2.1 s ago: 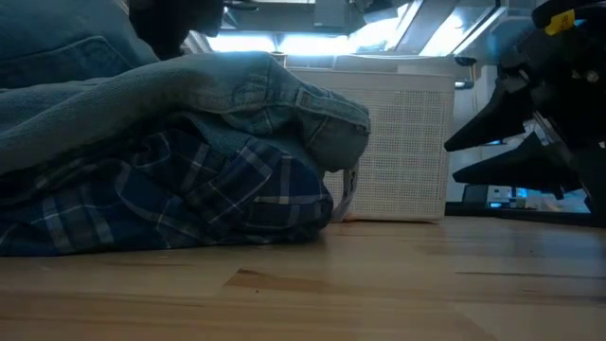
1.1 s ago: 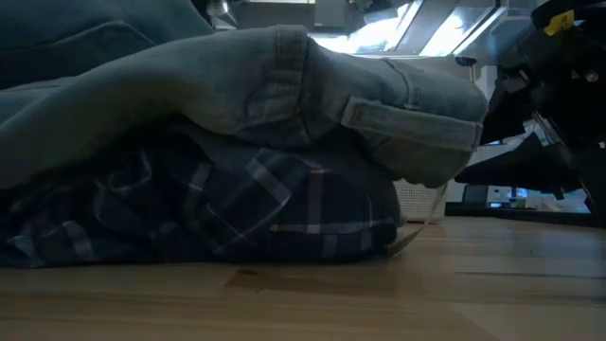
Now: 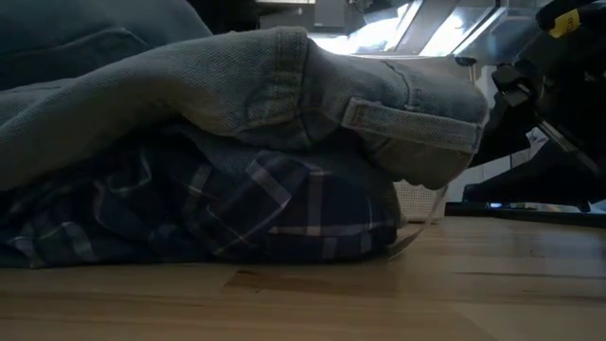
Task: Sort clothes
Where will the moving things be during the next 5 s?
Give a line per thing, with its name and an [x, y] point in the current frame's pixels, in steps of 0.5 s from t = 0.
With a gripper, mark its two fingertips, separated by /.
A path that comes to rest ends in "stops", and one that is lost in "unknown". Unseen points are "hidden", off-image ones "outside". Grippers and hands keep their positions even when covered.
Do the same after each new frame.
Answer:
light blue jeans: [220, 99] [219, 98] [223, 93] [223, 93] [223, 93] [223, 93] [223, 93] [223, 93] [226, 89] [245, 75] [265, 83]
navy plaid shirt: [197, 201] [196, 203] [193, 203] [193, 203] [193, 203] [193, 203] [193, 203] [193, 203] [185, 200] [151, 192] [151, 207]
left gripper: [194, 81]/[237, 81] [187, 88]/[210, 88] [198, 77]/[223, 77] [213, 62]/[246, 62] outside outside [220, 64]/[257, 64] [243, 78]/[276, 78] [232, 85]/[260, 85] outside outside

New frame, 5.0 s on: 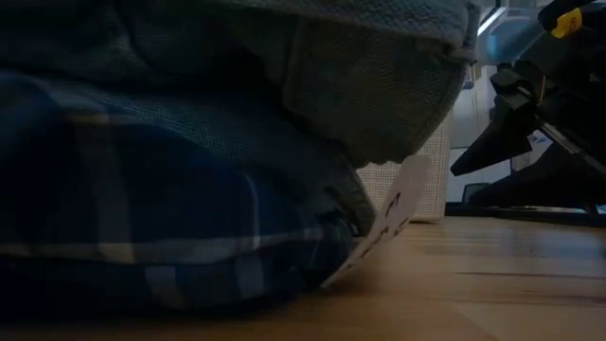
white perforated basket: [362, 145] [362, 145] [362, 145] [362, 145] [362, 145] [371, 146] [390, 147] [390, 147] [390, 147] [390, 147] [381, 147]

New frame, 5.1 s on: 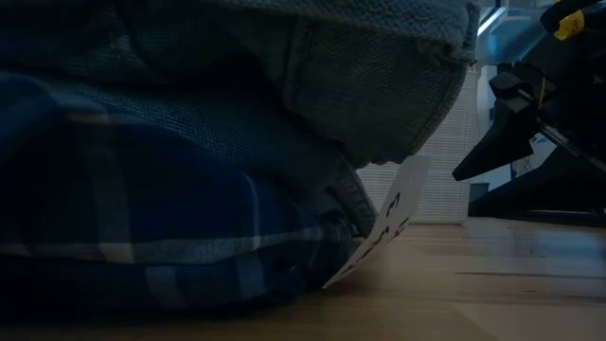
light blue jeans: [265, 83] [265, 83] [265, 83] [265, 83] [261, 80] [256, 78] [254, 76] [256, 78] [254, 76] [244, 78] [232, 81]
navy plaid shirt: [151, 207] [151, 207] [151, 207] [151, 207] [153, 199] [155, 192] [156, 189] [156, 192] [156, 190] [156, 198] [153, 207]
right gripper: [453, 176]/[470, 206] [454, 178]/[468, 208] [453, 173]/[464, 206] [437, 154]/[452, 182] [409, 126]/[425, 154] [381, 98]/[399, 126] [361, 85]/[383, 113] [350, 95]/[383, 123] [346, 71]/[360, 85] [325, 42]/[338, 54] [308, 19]/[320, 28]

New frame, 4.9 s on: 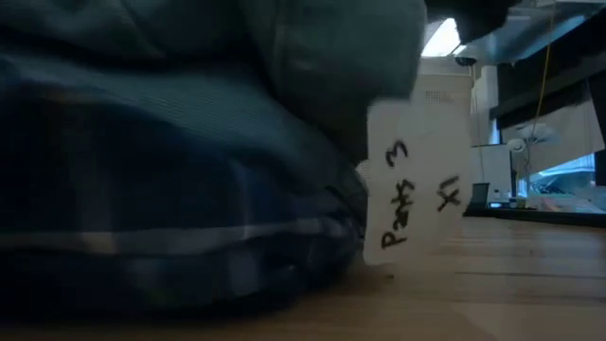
light blue jeans: [237, 81] [213, 83] [221, 84] [228, 85] [260, 90] [302, 101] [308, 110] [308, 119] [308, 120] [306, 120] [297, 117]
navy plaid shirt: [156, 204] [142, 220] [157, 202] [173, 184] [180, 168] [180, 158] stops
right gripper: [308, 19]/[320, 28] outside outside outside outside outside [372, 35]/[382, 37] [377, 85]/[388, 87] outside [338, 45]/[369, 74] [294, 44]/[327, 72]

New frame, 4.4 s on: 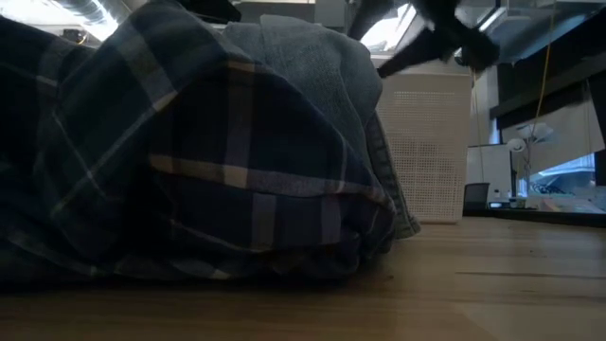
light blue jeans: [308, 120] [299, 117] [291, 114] [285, 117] [280, 122] [297, 102] [322, 107] [334, 123] [339, 130] stops
right gripper: [347, 45]/[378, 74] [303, 44]/[335, 73] [260, 43]/[293, 71] [245, 69]/[270, 88] [238, 102]/[252, 109] [255, 41]/[266, 46] outside outside [391, 99]/[402, 101] [392, 103]/[417, 106] [382, 45]/[410, 67]

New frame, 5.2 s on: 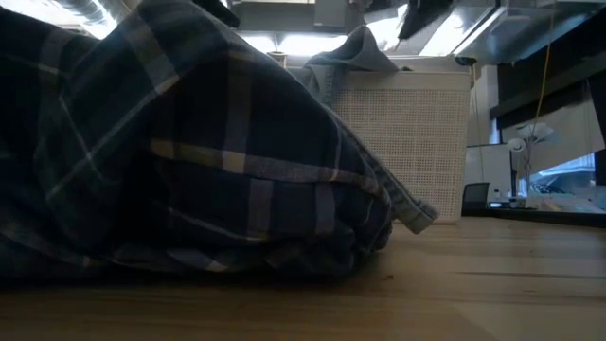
light blue jeans: [341, 131] [341, 131] [341, 131] [339, 131] [335, 128] [328, 86] [319, 76] [330, 87] [340, 100] [341, 109] [341, 111]
right gripper: [374, 5]/[399, 40] [352, 36]/[373, 34] [327, 71]/[343, 66] [308, 117]/[323, 138] [306, 152]/[322, 162] [300, 45]/[312, 51] outside outside [368, 59]/[383, 61] [360, 72]/[383, 79] [346, 19]/[368, 41]

